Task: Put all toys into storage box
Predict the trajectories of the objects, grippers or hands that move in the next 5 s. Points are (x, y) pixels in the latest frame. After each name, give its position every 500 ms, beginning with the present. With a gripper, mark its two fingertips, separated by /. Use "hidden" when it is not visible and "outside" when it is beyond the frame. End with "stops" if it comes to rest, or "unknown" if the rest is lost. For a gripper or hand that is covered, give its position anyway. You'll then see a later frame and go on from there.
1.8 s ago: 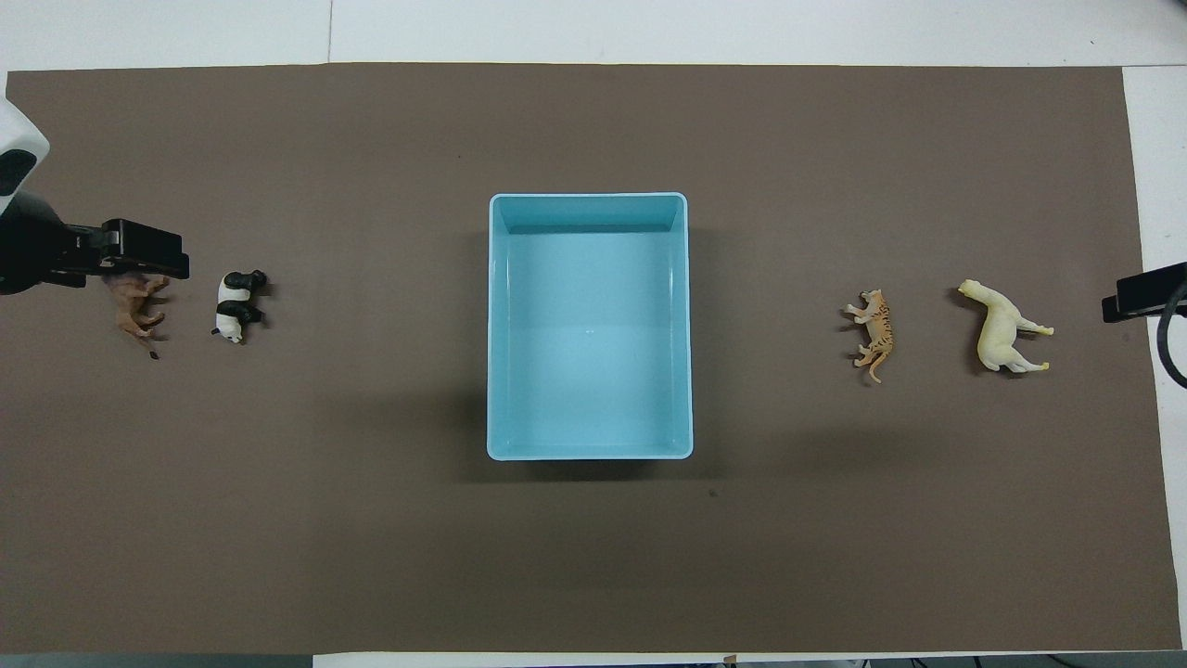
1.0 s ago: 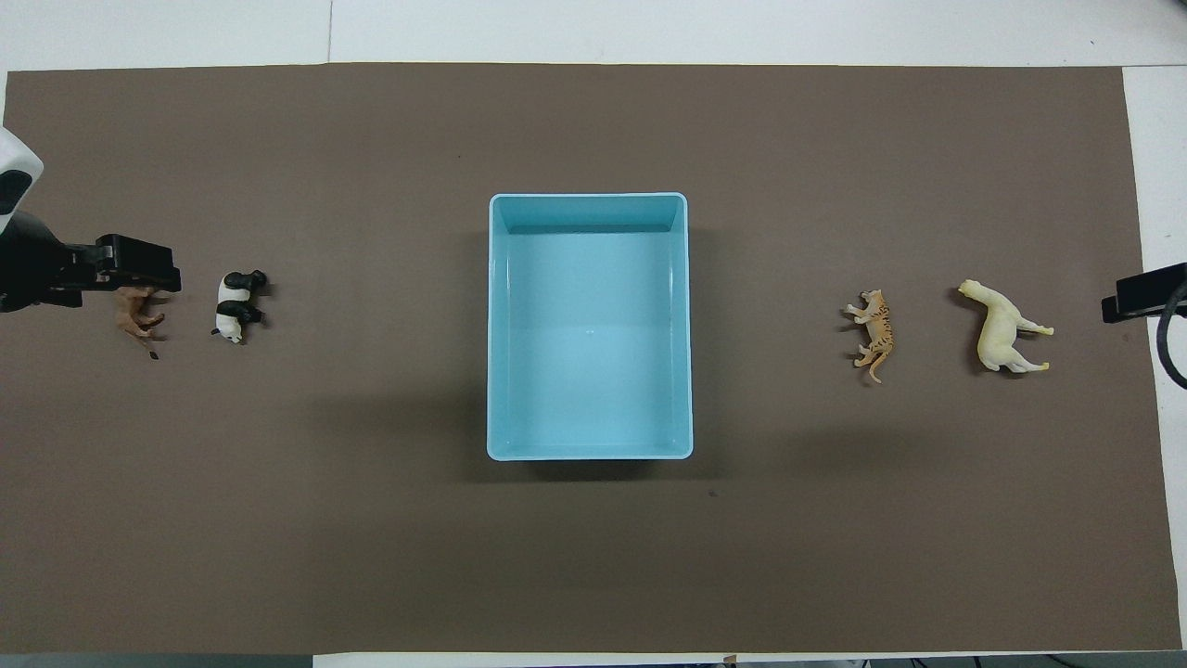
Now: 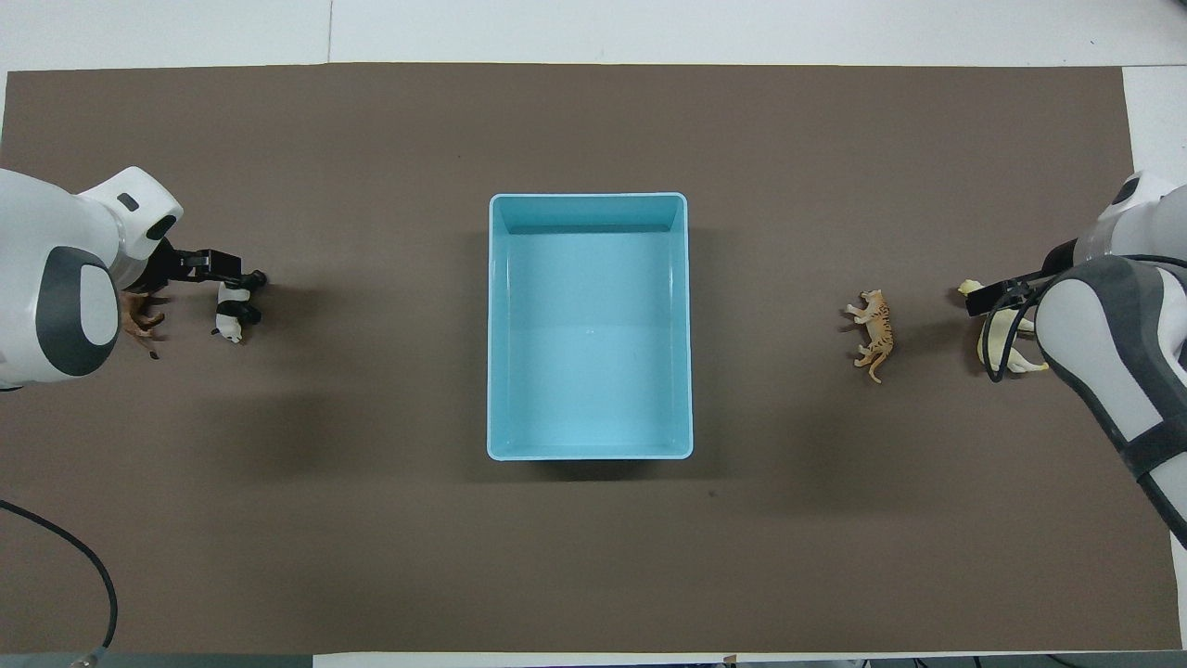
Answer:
black and white toy panda: (236, 306) (235, 306) (234, 309) (234, 310) (234, 309) (235, 308) (268, 293) (444, 328) (552, 381) (551, 388) (550, 396)
cream toy llama: (1002, 328) (1002, 328) (1002, 328) (1004, 330) (1011, 321) (1035, 291) (1039, 284) (1034, 273) (997, 244) (954, 241) (915, 238)
robot's left gripper: (230, 272)/(162, 274) (249, 281)/(183, 283) (253, 284)/(191, 285) (255, 294)/(189, 295) (272, 302)/(208, 303) (275, 300)/(214, 302) (291, 286)/(258, 297) (431, 293)/(405, 319) (553, 363)/(531, 387) (552, 383)/(530, 406) (562, 366)/(515, 416)
robot's right gripper: (1044, 291)/(976, 306) (1054, 331)/(985, 327) (1042, 335)/(975, 327) (1039, 343)/(987, 335) (1022, 339)/(994, 335) (1053, 293)/(1022, 290) (1048, 294)/(1017, 291) (1050, 287)/(1019, 284) (1013, 250)/(982, 245) (958, 245)/(927, 237) (932, 252)/(902, 244)

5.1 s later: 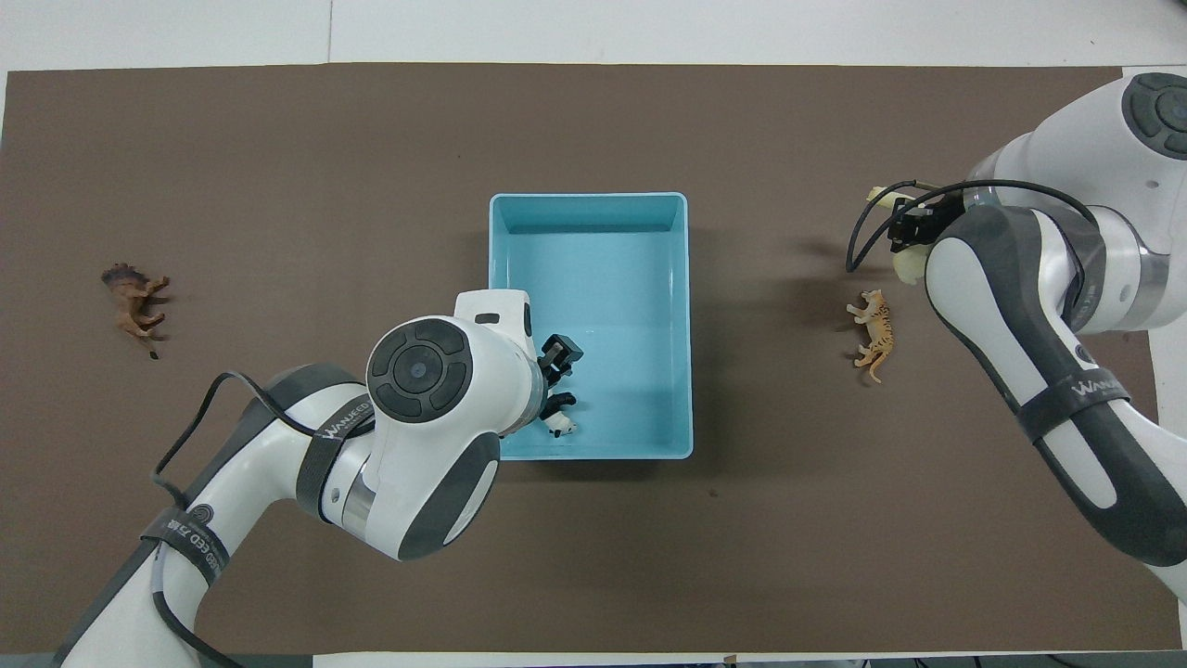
brown toy lion: (135, 306) (135, 306) (135, 306) (135, 306) (135, 306) (135, 306) (132, 302) (130, 290) (293, 305) (544, 360) (582, 412)
cream toy llama: (911, 238) (756, 233) (605, 241) hidden (623, 282) hidden hidden hidden (623, 282) stops
robot's left gripper: (562, 366)/(512, 419) (349, 299)/(288, 352) (112, 274)/(48, 318) (127, 264)/(68, 299) (134, 260)/(77, 294) (152, 275)/(98, 308) (144, 279)/(108, 301) (143, 257)/(106, 281) (378, 249)/(348, 289) (562, 314)/(541, 356) (577, 366)/(555, 406)
robot's right gripper: (929, 252)/(899, 244) (824, 233)/(794, 219) (619, 267)/(590, 253) (603, 289)/(575, 278) (626, 292)/(599, 281) (641, 294)/(584, 271) (717, 243)/(644, 216) (972, 198)/(887, 195) (957, 268)/(885, 269) (946, 309)/(877, 307) (932, 315)/(866, 314)

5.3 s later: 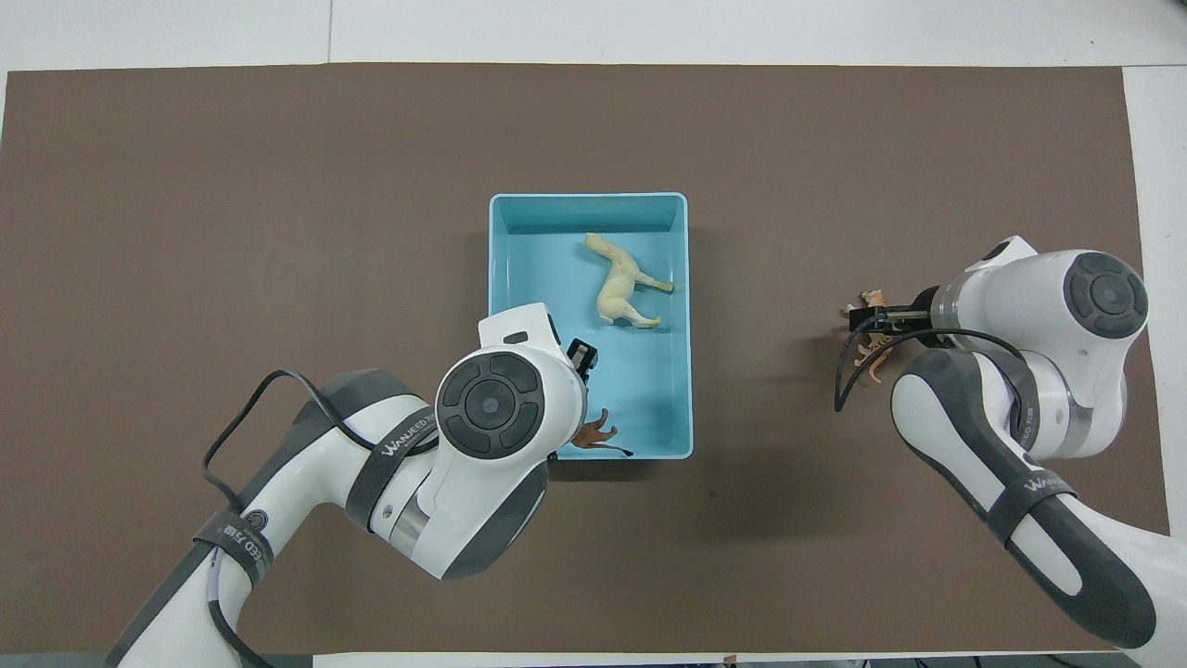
brown toy lion: (582, 430) (603, 416) (612, 417) (612, 417) (612, 417) hidden (612, 417) stops
orange toy tiger: (874, 332) (874, 332) (878, 327) (850, 261) (691, 277) (579, 317) (552, 313) (552, 305) (555, 294) (560, 286) (562, 284)
robot's left gripper: (577, 379)/(556, 418) (577, 373)/(542, 437) (482, 313)/(440, 382) (166, 260)/(86, 316) (122, 268)/(20, 295) (140, 279)/(44, 306) (137, 295)/(39, 315) (133, 283)/(36, 298) (132, 289)/(34, 302) (152, 290)/(54, 300) (155, 291)/(56, 300)
robot's right gripper: (924, 325)/(860, 324) (912, 328)/(857, 328) (898, 313)/(875, 313) (858, 246)/(832, 240) (666, 288)/(639, 281) (589, 299)/(563, 295) (568, 299)/(544, 295) (566, 287)/(543, 283) (593, 286)/(527, 277) (623, 259)/(552, 250) (761, 234)/(678, 229)

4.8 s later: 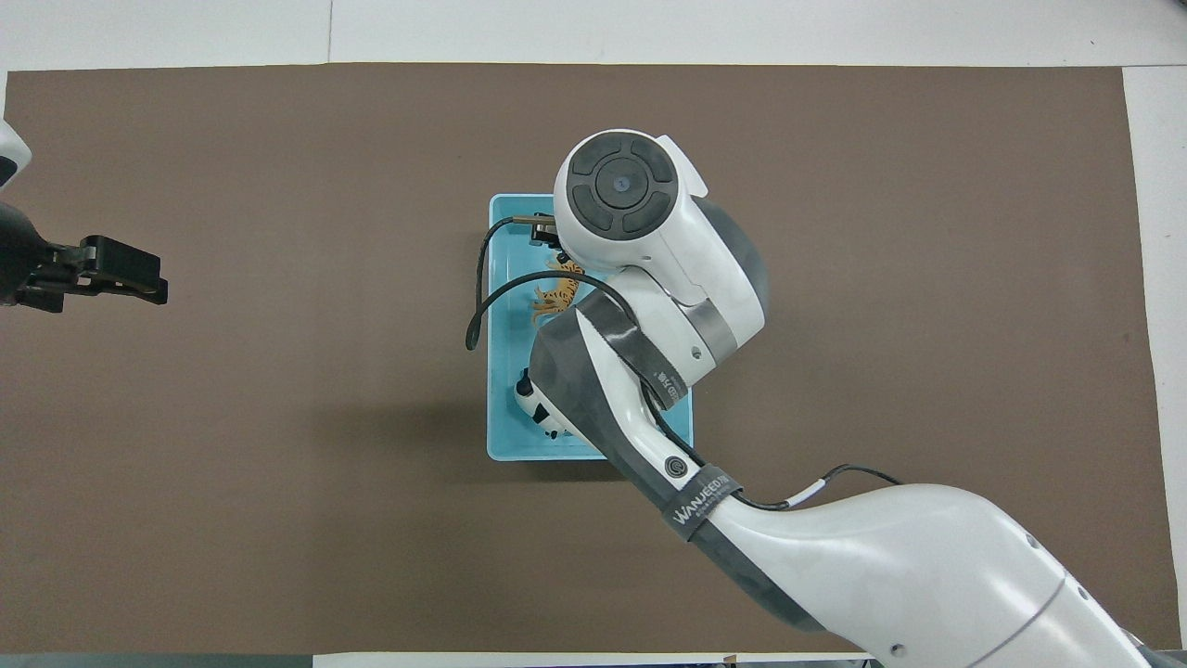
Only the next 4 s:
robot's right gripper: (677, 244)/(599, 236) (870, 244)/(782, 242) (1079, 295)/(972, 297) (1181, 319)/(1075, 311) (1185, 295)/(1082, 287) (1181, 297)/(1077, 292) outside/(1089, 289) stops

